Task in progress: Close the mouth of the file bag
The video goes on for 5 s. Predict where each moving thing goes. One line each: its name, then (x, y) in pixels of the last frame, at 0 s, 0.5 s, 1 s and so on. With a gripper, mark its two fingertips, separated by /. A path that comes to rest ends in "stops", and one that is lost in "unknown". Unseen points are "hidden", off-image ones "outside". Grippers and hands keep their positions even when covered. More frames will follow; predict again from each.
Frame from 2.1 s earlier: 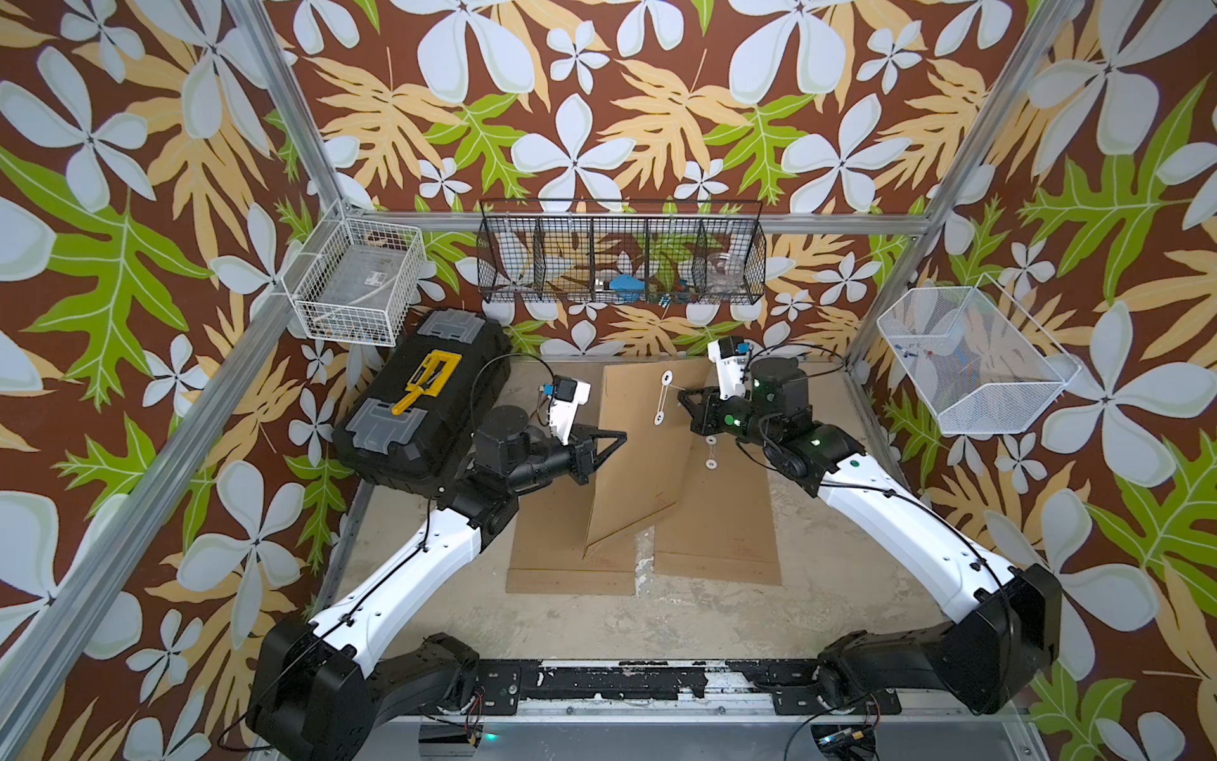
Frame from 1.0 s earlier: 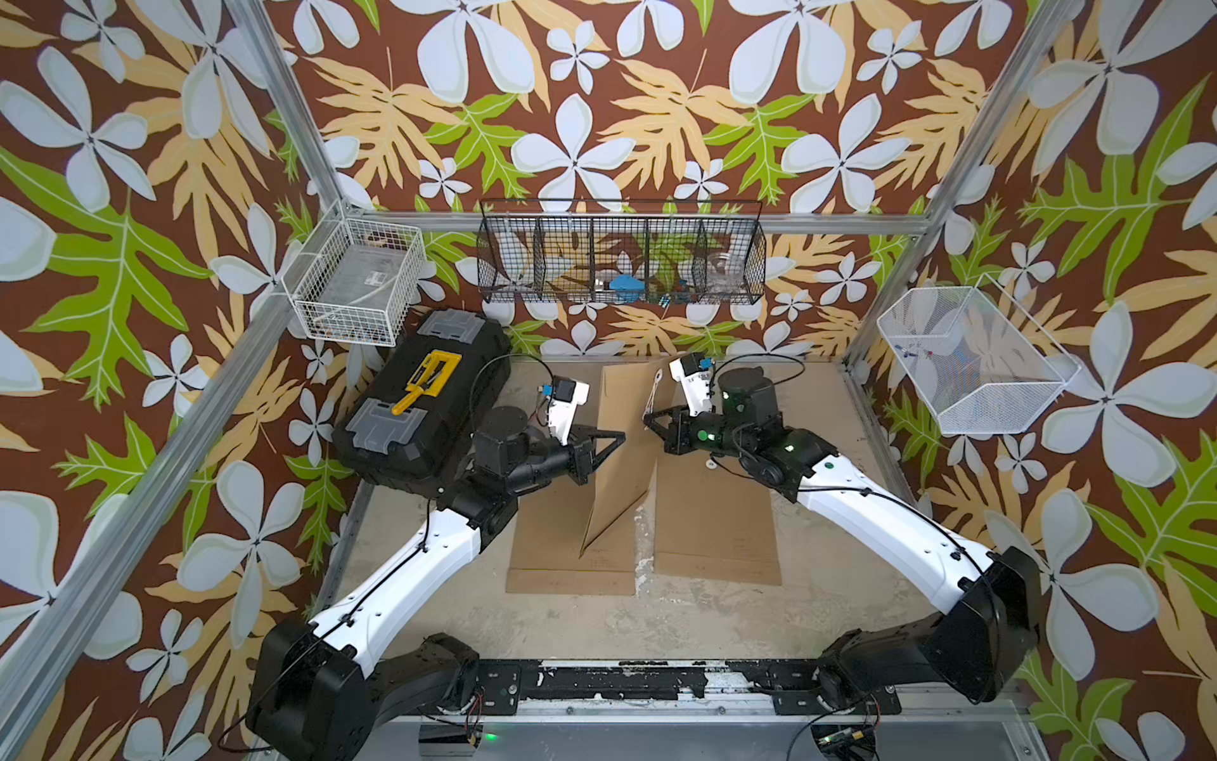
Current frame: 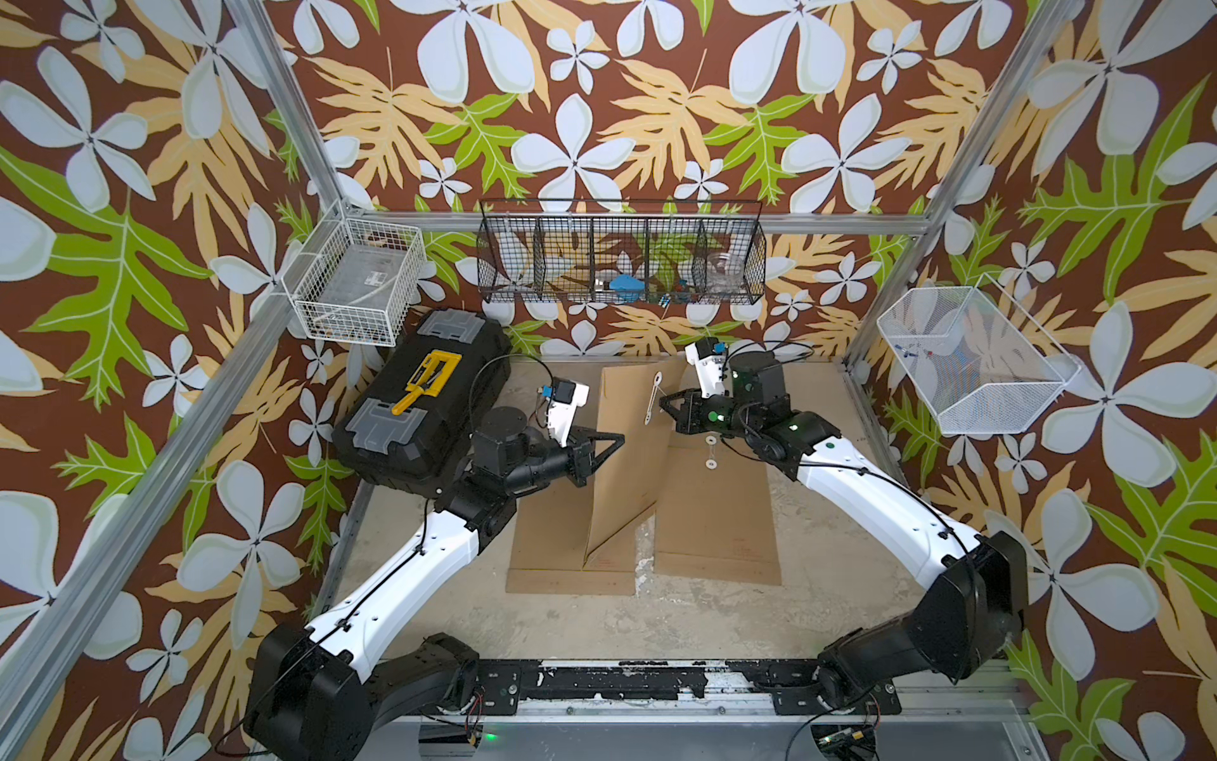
robot's right gripper: (661, 402)/(662, 402) (675, 389)/(676, 389) (674, 405)/(674, 405) (684, 395)/(685, 395) (684, 377)/(685, 377) (671, 375)/(672, 375) (652, 393)/(652, 393) (649, 407)/(650, 406) (656, 411)/(657, 411) stops

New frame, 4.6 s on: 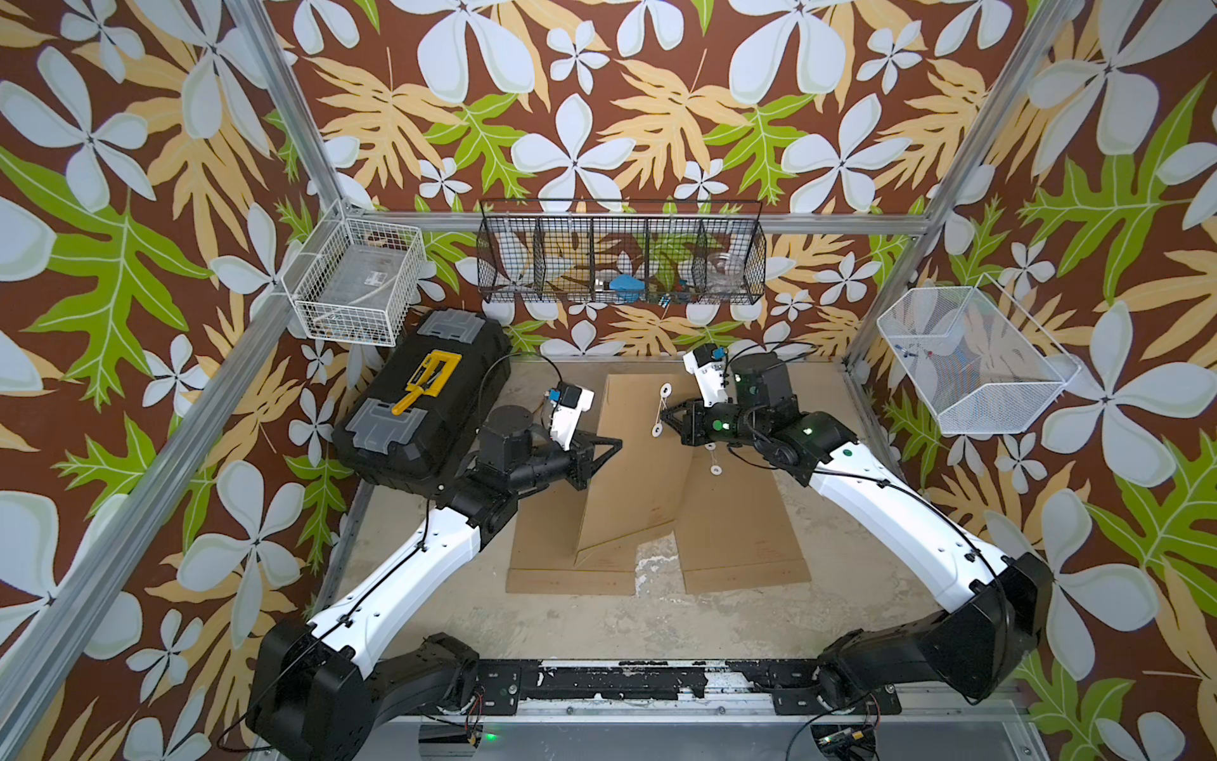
brown paper file bag with string closure: (639, 459) (635, 460) (632, 429) (660, 428) (733, 462) (808, 492) (850, 509) (832, 507) (823, 508) stops
brown paper file bag with string closure: (726, 510) (726, 510) (726, 510) (726, 510) (726, 510) (726, 510) (726, 510) (725, 510) (721, 512) (712, 514) (694, 514)
robot's left gripper: (620, 443)/(621, 444) (618, 443)/(619, 444) (612, 419)/(613, 420) (629, 405)/(630, 405) (713, 428)/(714, 427) (801, 462)/(801, 461) (811, 482)/(812, 482) (766, 473)/(794, 465) (717, 509)/(744, 508) (691, 540)/(713, 540) (670, 542)/(690, 543)
robot's right gripper: (661, 416)/(664, 415) (665, 417)/(665, 417) (672, 415)/(687, 414) (700, 376)/(723, 374) (736, 351)/(766, 351) (759, 353)/(794, 354) (752, 370)/(785, 370) (749, 383)/(781, 384) (756, 414)/(785, 419) (767, 479)/(791, 492) (764, 488)/(784, 504)

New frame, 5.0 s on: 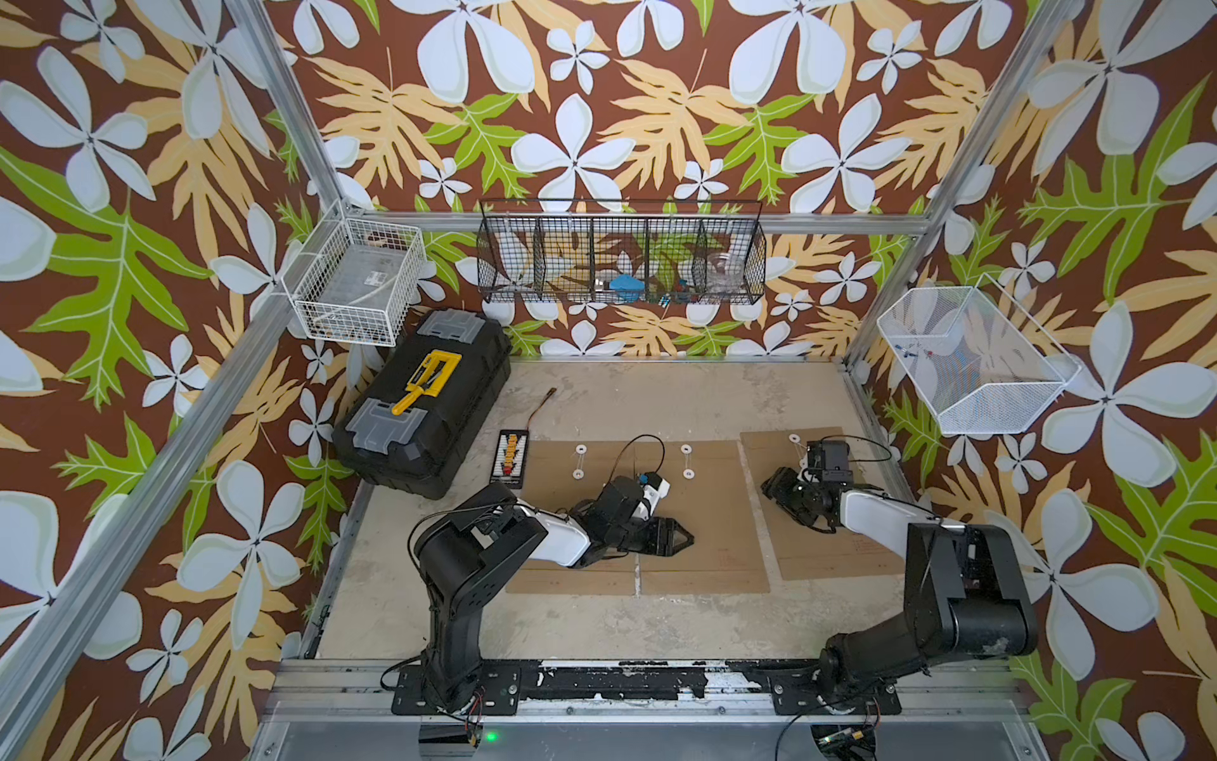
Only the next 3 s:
robot's left gripper: (670, 542)/(690, 543) (676, 530)/(697, 529) (608, 477)/(648, 492) (437, 489)/(486, 472) (449, 469)/(498, 459) stops
robot's right gripper: (764, 488)/(784, 504) (770, 468)/(789, 485) (767, 454)/(810, 465) (797, 468)/(848, 481) (795, 467)/(844, 478) (781, 462)/(830, 466) (781, 462)/(829, 466)

